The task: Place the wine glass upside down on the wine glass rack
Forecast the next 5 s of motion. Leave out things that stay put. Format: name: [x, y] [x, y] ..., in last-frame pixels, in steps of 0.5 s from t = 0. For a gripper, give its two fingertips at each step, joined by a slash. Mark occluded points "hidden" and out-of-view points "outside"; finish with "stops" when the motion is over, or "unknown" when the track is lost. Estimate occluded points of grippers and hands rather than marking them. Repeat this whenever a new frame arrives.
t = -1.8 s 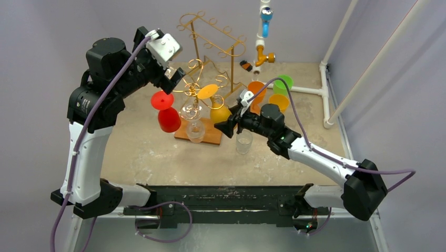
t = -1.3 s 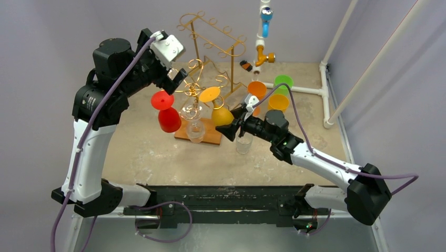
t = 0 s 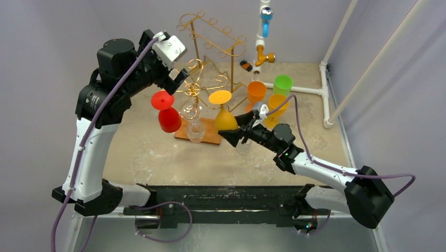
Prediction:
yellow wine glass: [224, 113] [221, 115] [220, 116] [220, 116] [220, 116] [220, 116] [220, 116] [214, 115] [198, 115] [182, 115] [181, 115]
red wine glass: [167, 113] [168, 113] [168, 113] [168, 113] [168, 113] [168, 113] [168, 113] [168, 108] [168, 95] [167, 82] [167, 81]
clear wine glass: [194, 125] [194, 125] [194, 125] [194, 125] [194, 125] [194, 125] [194, 125] [189, 122] [176, 112] [163, 102] [162, 102]
robot's left gripper: [164, 50]/[185, 74] [165, 53]/[186, 76] [177, 64]/[194, 86] [187, 76]/[195, 87] [189, 78]/[194, 86] [189, 84]/[192, 89] [190, 85]/[192, 88] [189, 86]/[191, 89] [187, 81]/[189, 84] [183, 74]/[185, 76] [184, 74]/[185, 75]
robot's right gripper: [219, 131]/[228, 119] [219, 131]/[230, 117] [233, 127]/[247, 113] [235, 86]/[251, 78] [217, 79]/[231, 74] [219, 78]/[225, 76] [219, 79]/[227, 76] [223, 80]/[225, 79] [224, 85]/[225, 84] [214, 97]/[215, 97] [206, 113]/[208, 112]

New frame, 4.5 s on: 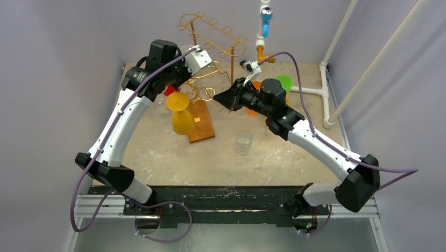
clear wine glass: [243, 142] [243, 142] [243, 142] [243, 142] [243, 142] [243, 143] [239, 127] [232, 92] [225, 81] [219, 81] [209, 95]
robot's left gripper: [183, 74]/[185, 76] [184, 74]/[185, 75] [182, 67]/[187, 75] [176, 54]/[192, 77] [173, 59]/[190, 82] [173, 59]/[190, 83] [177, 63]/[193, 87] [187, 78]/[201, 102] [200, 81]/[210, 100] [210, 85]/[211, 88] [198, 74]/[200, 77]
robot's right gripper: [213, 98]/[214, 98] [206, 113]/[208, 113] [215, 103]/[223, 100] [227, 97]/[236, 95] [244, 134]/[256, 132] [247, 140]/[253, 139] [250, 125]/[252, 124] [249, 80]/[251, 79] [237, 72]/[238, 71] [233, 71]/[234, 70] [222, 91]/[231, 84]

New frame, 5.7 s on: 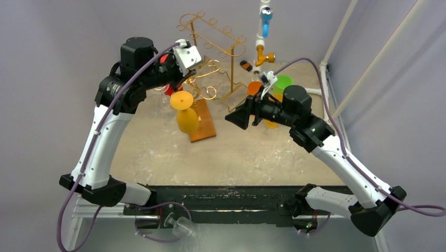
clear wine glass: [181, 226] [149, 249] hidden hidden hidden hidden hidden hidden hidden hidden hidden
clear wine glass: [162, 102] [169, 93] [188, 67] [192, 61] stops
robot's left gripper: [196, 71]/[197, 72] [197, 81]/[197, 83] [193, 94]/[194, 95] [190, 86]/[194, 92] [195, 79]/[201, 87] [194, 73]/[197, 76] [189, 72]/[192, 75] [188, 77]/[190, 79] [187, 78]/[188, 79] stops
robot's right gripper: [226, 117]/[236, 109] [214, 162]/[224, 152] [218, 142]/[232, 134] [236, 106]/[252, 103] [230, 90]/[243, 88] [220, 90]/[231, 88] [210, 93]/[216, 91] [204, 97]/[209, 95] [209, 88]/[216, 86] [211, 88]/[218, 86] [210, 93]/[214, 92]

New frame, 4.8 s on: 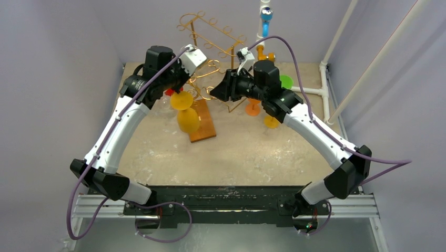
yellow wine glass: [185, 113] [179, 113] [174, 113] stops
yellow wine glass: [276, 110] [276, 110] [276, 110] [276, 110] [276, 110] [276, 110] [275, 111] [263, 98] [241, 89] [227, 82] [224, 80]
robot's left gripper: [185, 77]/[185, 78] [183, 77]/[183, 78] [181, 76]/[181, 77] [177, 72]/[183, 79] [172, 68]/[185, 84] [169, 69]/[183, 86] [168, 69]/[183, 86] [180, 77]/[194, 98] [200, 87]/[210, 106] [205, 92]/[211, 101] [206, 97]/[207, 99]
robot's right gripper: [211, 92]/[217, 90] [205, 97]/[208, 96] [199, 100]/[203, 99] [215, 95]/[230, 93] [256, 93]/[276, 96] [262, 105]/[276, 106] [270, 106]/[270, 106] [271, 92]/[271, 92] [238, 86]/[238, 86] [242, 78]/[242, 78] [231, 81]/[231, 80]

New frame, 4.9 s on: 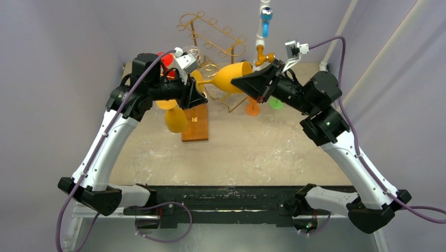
yellow wine glass: [224, 79] [220, 86] [204, 101] [197, 104] [194, 104] [195, 101] [210, 94] [222, 93] [216, 97] [208, 99] [202, 103]
robot's left gripper: [206, 97]/[208, 100] [199, 85]/[200, 87] [190, 72]/[191, 73] [184, 66]/[184, 67] [184, 64]/[185, 65] [184, 61]/[184, 63] [180, 51]/[193, 83] [170, 66]/[187, 93] [163, 67]/[182, 94] [164, 67]/[183, 92] [164, 66]/[182, 90]
robot's right gripper: [232, 80]/[232, 80] [226, 102]/[232, 94] [239, 107]/[250, 96] [218, 105]/[227, 94] [195, 119]/[203, 106] [187, 117]/[196, 106] [201, 111]/[211, 99] [218, 110]/[231, 100] [209, 110]/[221, 100] [202, 112]/[214, 102] [197, 115]/[208, 104]

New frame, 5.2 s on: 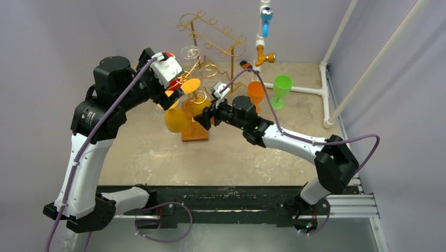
yellow wine glass: [199, 104] [200, 109] [202, 109] [205, 109] [207, 109] [212, 109] [206, 110] [202, 112] stops
robot's left gripper: [163, 65]/[182, 89] [163, 65]/[182, 89] [164, 65]/[182, 88] [166, 65]/[184, 87] [169, 64]/[184, 82] [177, 66]/[187, 80] [178, 68]/[185, 76] [179, 70]/[184, 76] [179, 73]/[182, 76] stops
robot's right gripper: [195, 117]/[206, 105] [196, 123]/[206, 111] [198, 124]/[208, 112] [197, 123]/[207, 111] [197, 122]/[211, 109] [210, 126]/[224, 112] [214, 136]/[227, 126] [214, 132]/[215, 132] [206, 125]/[207, 125] [210, 122]/[211, 122] [207, 120]/[208, 121]

